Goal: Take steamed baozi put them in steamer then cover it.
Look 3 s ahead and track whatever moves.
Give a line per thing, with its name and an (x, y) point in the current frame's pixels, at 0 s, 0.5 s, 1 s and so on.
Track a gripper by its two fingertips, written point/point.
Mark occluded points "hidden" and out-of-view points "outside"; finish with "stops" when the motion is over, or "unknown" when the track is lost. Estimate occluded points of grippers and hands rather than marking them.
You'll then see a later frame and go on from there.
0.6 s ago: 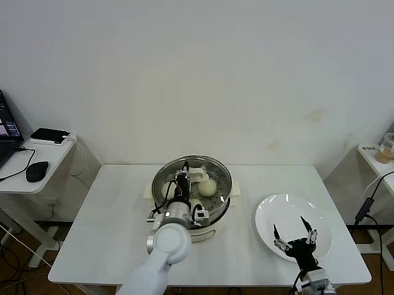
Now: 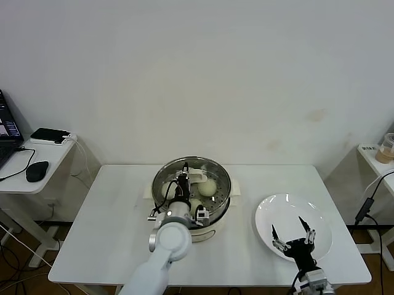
robot's left gripper: (188, 164)/(188, 166) (188, 165)/(188, 166) (189, 166)/(190, 168) (188, 162)/(190, 172) (179, 163)/(185, 182) (148, 184)/(172, 199) (107, 213)/(137, 215)
robot's right gripper: (300, 217)/(274, 224) (299, 217)/(273, 224) (298, 217)/(272, 224) (297, 217)/(271, 225) (297, 219)/(271, 227) (298, 222)/(272, 230) (295, 229)/(269, 236)

